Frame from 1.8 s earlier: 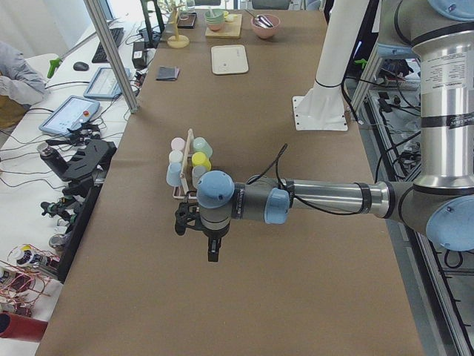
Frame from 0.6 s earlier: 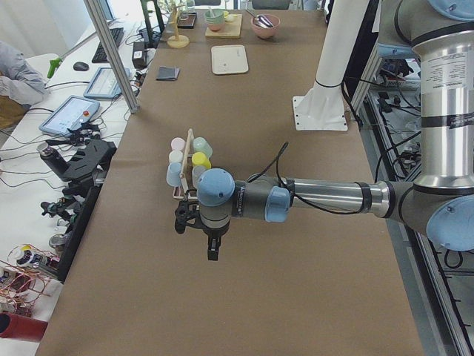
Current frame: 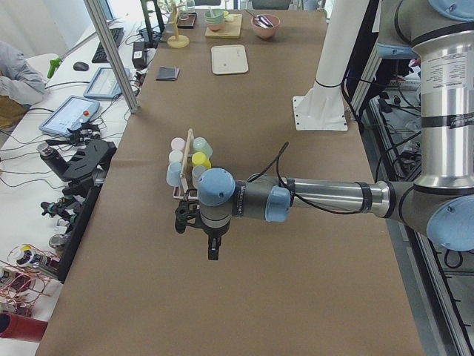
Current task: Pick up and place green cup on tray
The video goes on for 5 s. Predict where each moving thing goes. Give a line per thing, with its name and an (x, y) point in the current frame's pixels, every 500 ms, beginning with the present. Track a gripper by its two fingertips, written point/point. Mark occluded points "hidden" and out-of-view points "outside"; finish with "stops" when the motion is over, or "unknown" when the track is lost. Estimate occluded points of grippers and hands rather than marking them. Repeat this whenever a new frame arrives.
robot's left gripper: (214, 254)/(218, 227) (215, 250)/(218, 223) (213, 242)/(219, 217) (213, 215)/(225, 197) (217, 188)/(233, 178) (214, 161)/(233, 159) (216, 143)/(235, 146) (210, 137)/(230, 143) (198, 132)/(217, 141) (199, 130)/(217, 141) (201, 134)/(217, 144)
robot's right gripper: outside outside outside (236, 8)/(237, 4) (234, 24)/(234, 19) (229, 38)/(227, 33) (229, 43)/(226, 38) (230, 45)/(227, 40) (230, 48)/(227, 43) (229, 49)/(228, 45) (227, 48)/(227, 47)

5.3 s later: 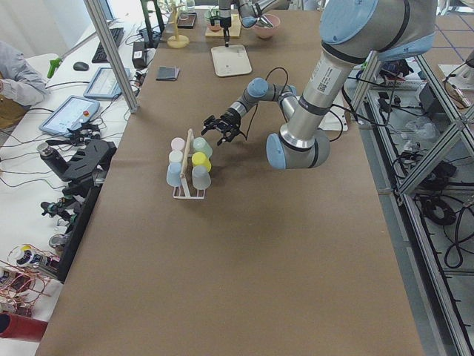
pale green cup: (202, 148) (202, 148) (202, 148) (202, 148) (202, 148) (202, 148) (202, 148) (202, 148) (202, 147) (200, 145) (202, 137)
cream rectangular tray: (231, 61) (223, 51) (216, 49) (208, 65) (207, 78) (208, 89) (211, 96) (212, 101) (212, 105) (218, 108) (220, 110)
robot's left gripper: (202, 135)/(217, 145) (202, 138)/(215, 147) (199, 138)/(211, 147) (196, 137)/(207, 146) (196, 137)/(207, 146) (196, 137)/(207, 147) (196, 139)/(208, 149) (196, 140)/(207, 150) (195, 140)/(205, 149) (194, 138)/(202, 146) (194, 131)/(203, 138)
robot's right gripper: (227, 47)/(227, 47) (223, 36)/(223, 36) (214, 32)/(214, 32) (209, 48)/(209, 47) (205, 59)/(205, 59) (209, 71)/(209, 70) (212, 77)/(212, 76) (210, 80)/(210, 80) (211, 85)/(211, 84) (216, 89)/(216, 89) (217, 90)/(217, 89)

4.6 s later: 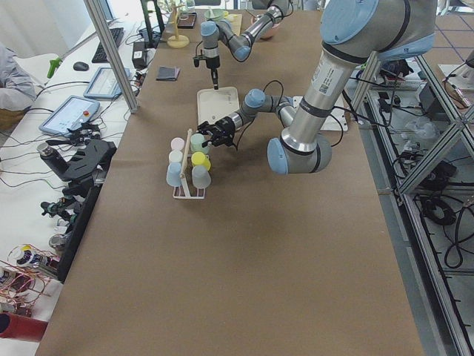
pale green cup: (199, 145) (202, 135) (205, 126) (211, 118) (216, 109) (215, 97) (209, 86) (208, 92) (208, 97) (210, 101) (214, 103)
robot's left gripper: (193, 138)/(202, 145) (194, 129)/(203, 137) (200, 119)/(211, 128) (217, 126)/(227, 134) (220, 117)/(226, 119) (218, 105)/(224, 102) (209, 94)/(214, 89) (203, 100)/(208, 95) (208, 108)/(211, 102) (211, 109)/(214, 103) (216, 111)/(217, 105)
robot's right gripper: (216, 90)/(216, 89) (217, 90)/(217, 88) (203, 69)/(204, 64) (201, 26)/(205, 20) (221, 12)/(221, 4) (233, 13)/(234, 6) stops

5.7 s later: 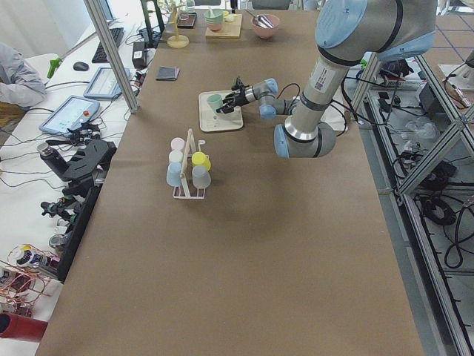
robot's left gripper: (217, 111)/(219, 104) (219, 112)/(221, 105) (220, 111)/(223, 102) (222, 107)/(226, 98) (223, 101)/(228, 91) (209, 92)/(217, 83) (182, 99)/(194, 91) (156, 126)/(171, 117) (154, 180)/(170, 164) (179, 221)/(188, 197) (204, 243)/(206, 216)

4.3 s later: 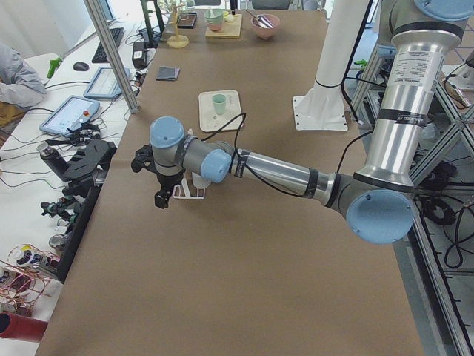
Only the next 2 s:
robot's left gripper: (166, 206)/(179, 185) (197, 239)/(202, 213) (208, 239)/(209, 212) (210, 249)/(213, 222) (217, 256)/(219, 229)

